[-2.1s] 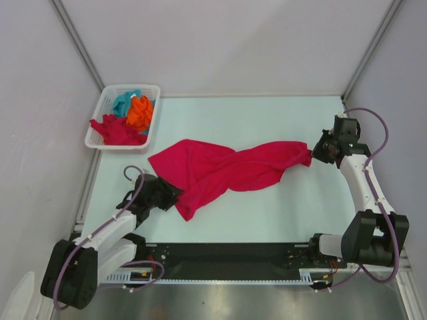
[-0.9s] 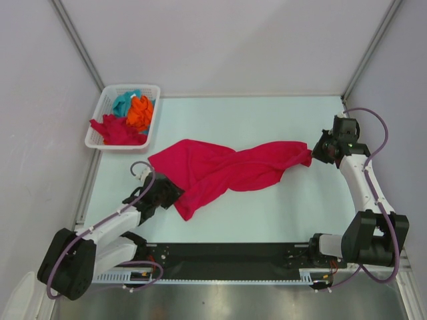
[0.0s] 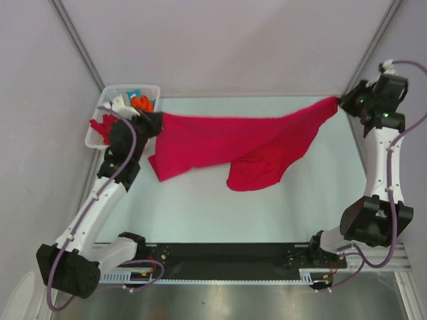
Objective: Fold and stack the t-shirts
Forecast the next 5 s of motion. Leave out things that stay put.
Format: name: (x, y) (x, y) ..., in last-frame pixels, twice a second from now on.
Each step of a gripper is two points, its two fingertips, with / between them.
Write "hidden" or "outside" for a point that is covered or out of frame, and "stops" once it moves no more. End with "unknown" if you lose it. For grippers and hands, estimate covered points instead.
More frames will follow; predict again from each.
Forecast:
crimson t-shirt: (239, 142) (267, 87) (231, 126) (243, 136) (254, 95) (244, 126) (233, 159) (229, 166) stops
robot's left gripper: (162, 113)/(162, 113) (113, 43)/(113, 43) (86, 68)/(86, 68) (154, 42)/(154, 42) (143, 51)/(143, 51) (151, 141)/(151, 141) (156, 175)/(156, 175) (136, 172)/(158, 166) (154, 152)/(172, 143) (164, 160)/(181, 151) (179, 164)/(196, 157)
robot's right gripper: (339, 101)/(339, 101) (403, 10)/(403, 10) (402, 30)/(402, 30) (355, 41)/(355, 41) (356, 47)/(356, 47) (318, 148)/(318, 148) (297, 188)/(297, 188) (289, 184)/(307, 195) (275, 156)/(294, 166) (261, 147)/(278, 155) (281, 149)/(296, 161)

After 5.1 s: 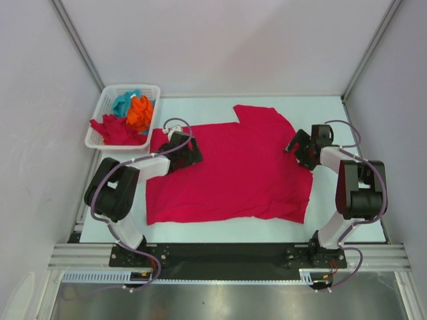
crimson t-shirt: (230, 169) (236, 170) (243, 171) (244, 171) (244, 170) (248, 169) (248, 169) (248, 169) (248, 170) (247, 176) (246, 182)
robot's left gripper: (184, 164)/(201, 158) (200, 166)/(218, 162) (185, 164)/(204, 159) (180, 153)/(198, 147) (181, 147)/(199, 141) (173, 139)/(193, 133) (175, 133)/(194, 128) (174, 133)/(192, 128) (181, 148)/(199, 145) (183, 174)/(201, 173) (170, 150)/(190, 145)
robot's right gripper: (285, 151)/(300, 163) (302, 166)/(318, 180) (291, 154)/(311, 164) (272, 134)/(289, 143) (276, 129)/(292, 138) (299, 132)/(314, 144) (292, 100)/(310, 108) (288, 123)/(304, 129) (287, 134)/(303, 140) (279, 157)/(297, 163) (289, 135)/(308, 143)

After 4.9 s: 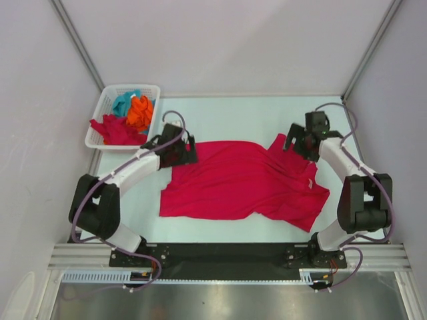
crimson t-shirt: (246, 182) (246, 182) (246, 182) (246, 182) (246, 182) (245, 182) (240, 184) (234, 187) stops
robot's left gripper: (175, 163)/(195, 160) (164, 150)/(180, 144) (168, 146)/(183, 142) (170, 149)/(183, 146) (179, 146)/(179, 146) stops
robot's right gripper: (285, 150)/(304, 157) (290, 134)/(307, 143) (290, 139)/(308, 148) (292, 147)/(309, 156) (294, 154)/(311, 163) (295, 161)/(301, 164) (267, 155)/(267, 155) (259, 190)/(271, 190) (256, 171)/(269, 174) (260, 181)/(268, 184) (254, 174)/(254, 174)

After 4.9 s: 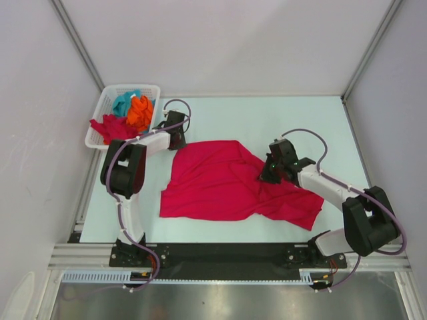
crimson t-shirt: (236, 186) (234, 186) (231, 185) (230, 185) (230, 186) (230, 186) (230, 186) (230, 186) (231, 182) (233, 174) (240, 138)
robot's left gripper: (180, 147)/(180, 147) (178, 137)/(178, 137) (176, 137)/(176, 137) (176, 139)/(176, 139) (177, 142)/(177, 142) (177, 142)/(177, 142) (177, 143)/(177, 143) (177, 143)/(177, 143) (177, 143)/(177, 143) (179, 130)/(179, 130) (173, 76)/(173, 76)
robot's right gripper: (258, 179)/(258, 179) (230, 150)/(230, 150) (222, 203)/(236, 199) (222, 187)/(237, 180) (217, 201)/(223, 189) (212, 204)/(217, 195) (214, 199)/(215, 197) (216, 199)/(217, 197) (216, 199)/(216, 199) (240, 145)/(240, 145) (323, 56)/(323, 56)

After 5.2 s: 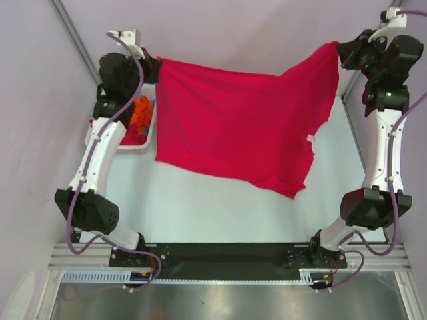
crimson t-shirt: (244, 119) (246, 93) (244, 122) (242, 154) (240, 185) (229, 180) (228, 167) (228, 164) stops
robot's left gripper: (161, 61)/(161, 61) (121, 48)/(121, 48) (70, 82)/(70, 82) (41, 105)/(41, 105) (136, 98)/(136, 98) (167, 109)/(167, 109) (175, 95)/(175, 95) (172, 99)/(172, 99) stops
robot's right gripper: (338, 45)/(338, 45) (367, 23)/(367, 23) (405, 47)/(405, 47) (412, 63)/(412, 63) (339, 80)/(339, 80) (288, 106)/(288, 106) (285, 86)/(285, 86) (294, 89)/(294, 89) (294, 90)/(294, 90) (294, 93)/(294, 93) (290, 97)/(290, 97)

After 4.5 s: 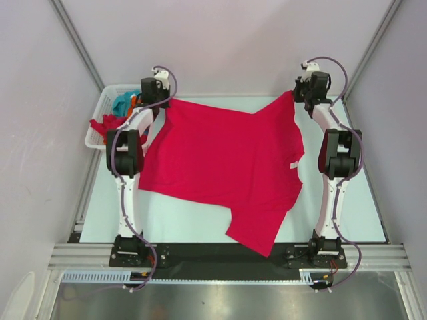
robot's left gripper: (169, 99)/(169, 99) (167, 100)/(167, 100) (163, 100)/(163, 100) (167, 102)/(167, 102) (165, 103)/(165, 103) (159, 109)/(159, 109) (159, 114)/(159, 114) (156, 110)/(156, 110) (160, 98)/(160, 98) (162, 99)/(162, 99) (166, 98)/(166, 98)
robot's right gripper: (293, 93)/(293, 93) (290, 99)/(290, 99) (294, 91)/(294, 91) (287, 100)/(287, 100) (293, 101)/(293, 101) (296, 108)/(296, 108) (296, 121)/(296, 121) (304, 114)/(304, 114) (302, 101)/(302, 101) (299, 98)/(299, 98) (299, 98)/(299, 98)

